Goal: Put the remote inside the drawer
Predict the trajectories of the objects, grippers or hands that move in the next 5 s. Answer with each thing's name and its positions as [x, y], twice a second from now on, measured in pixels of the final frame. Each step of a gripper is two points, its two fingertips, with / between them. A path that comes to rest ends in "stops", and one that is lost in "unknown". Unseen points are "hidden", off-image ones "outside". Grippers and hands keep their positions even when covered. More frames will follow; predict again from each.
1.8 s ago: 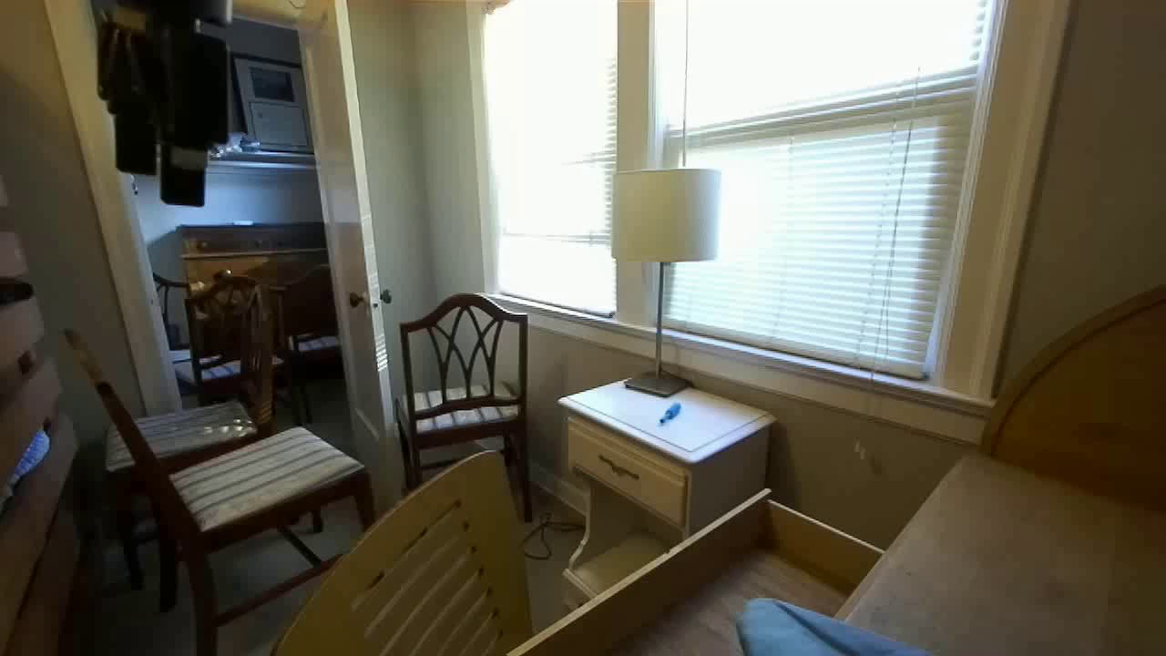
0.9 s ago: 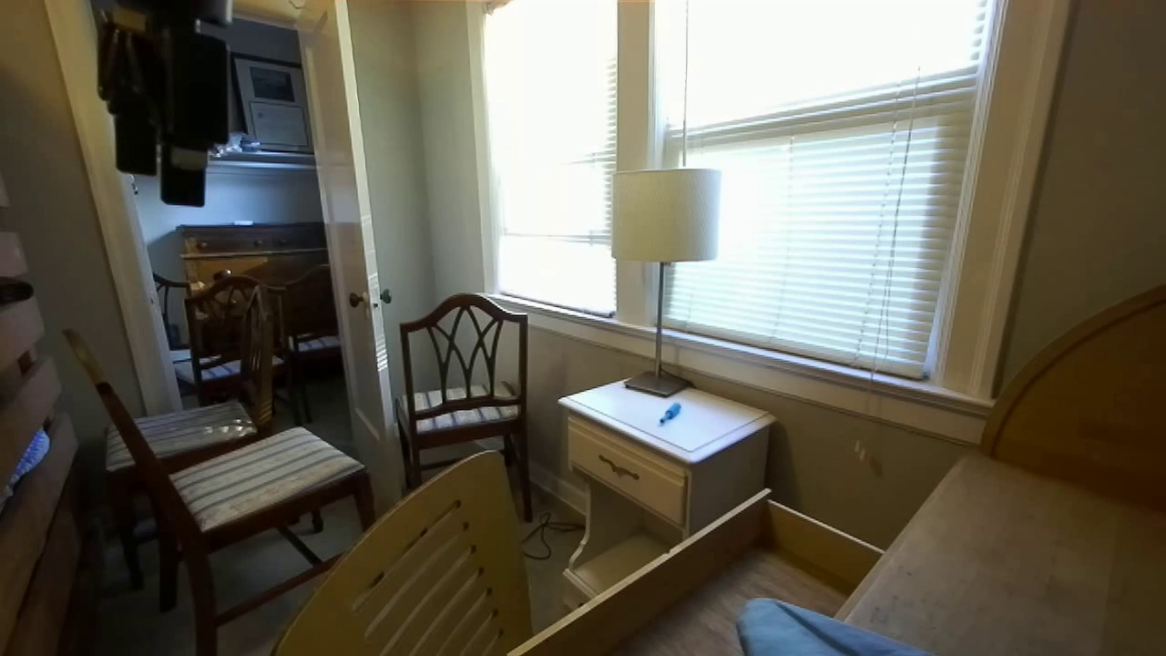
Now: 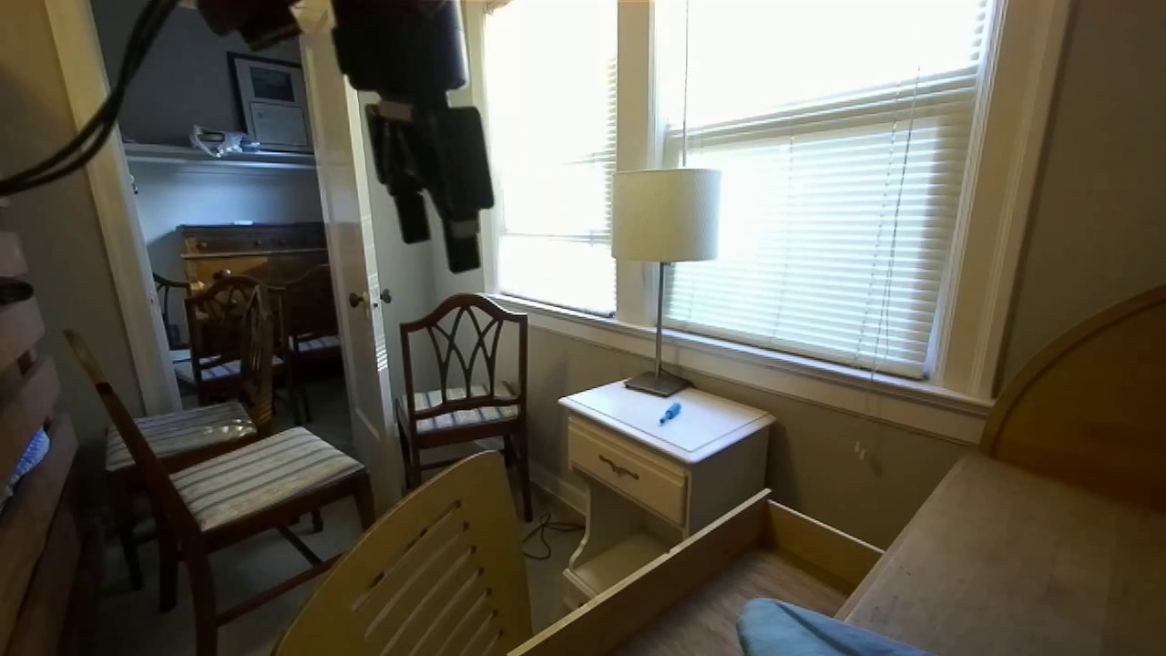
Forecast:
gripper: [462, 267]/[418, 242] [627, 348]/[576, 317] [652, 354]/[600, 323] [707, 403]/[645, 366] [800, 526]/[724, 468] [806, 552]/[727, 491] outside/[685, 596] outside outside outside outside

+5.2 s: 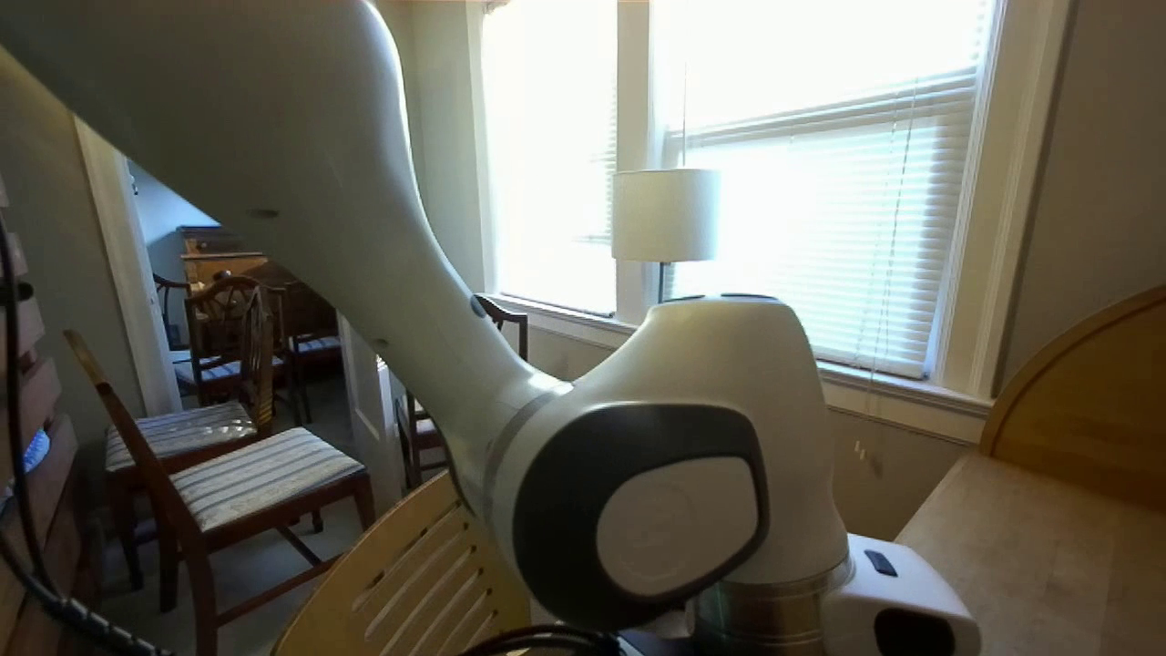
black remote control: hidden hidden hidden hidden hidden hidden hidden hidden [769, 646] [729, 599] [709, 568]
gripper: outside outside outside outside outside outside outside outside/[755, 639] [810, 622]/[740, 567] [768, 558]/[699, 515] [739, 501]/[677, 478]

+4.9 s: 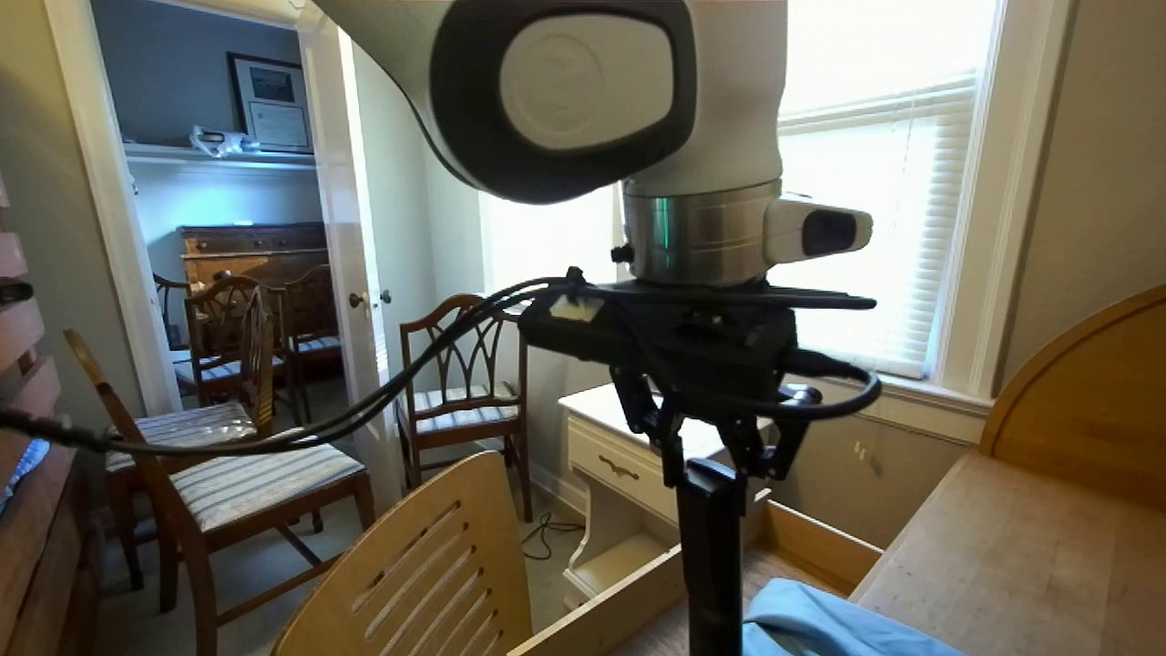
black remote control: [712, 570] [685, 553] [670, 558] [676, 559] [704, 553] [721, 536] [732, 522] [723, 520] [722, 530] [743, 579] [758, 614]
gripper: [744, 510]/[681, 486] [713, 482]/[654, 463] [703, 496]/[643, 473] [703, 497]/[644, 476] [728, 501]/[672, 486] [753, 482]/[702, 472] [754, 466]/[708, 456] [751, 465]/[708, 455] [740, 457]/[698, 446] [741, 455]/[699, 445] [705, 459]/[671, 450]

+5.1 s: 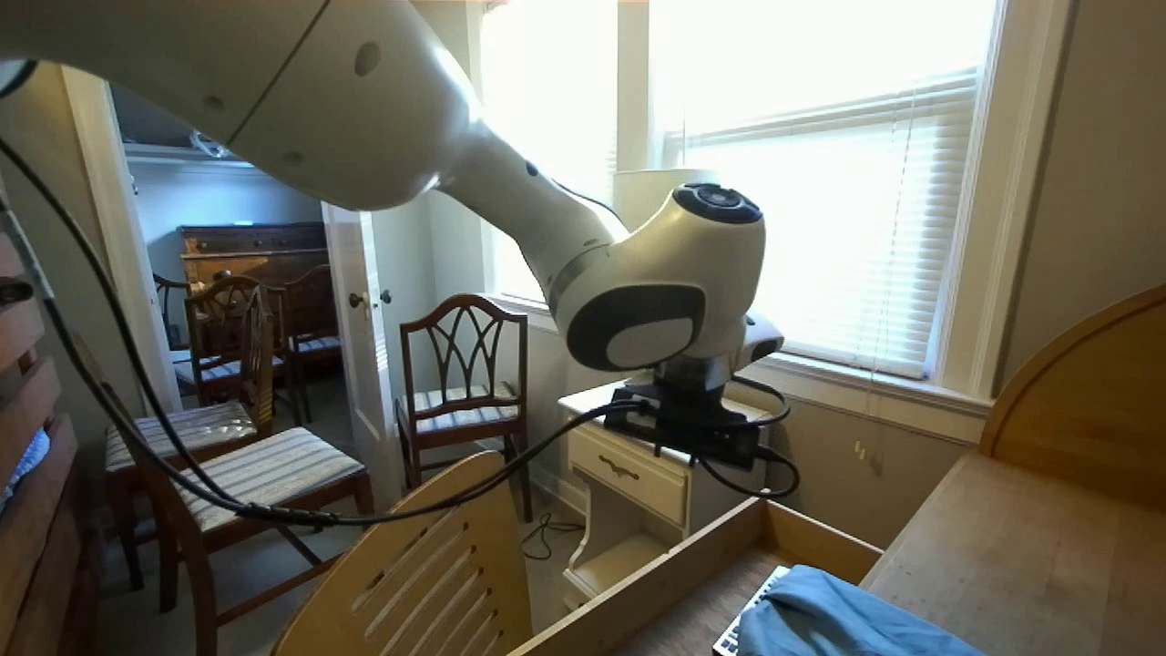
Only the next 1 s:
gripper: [694, 464]/[662, 454] [676, 511]/[618, 484] [694, 549]/[629, 524]

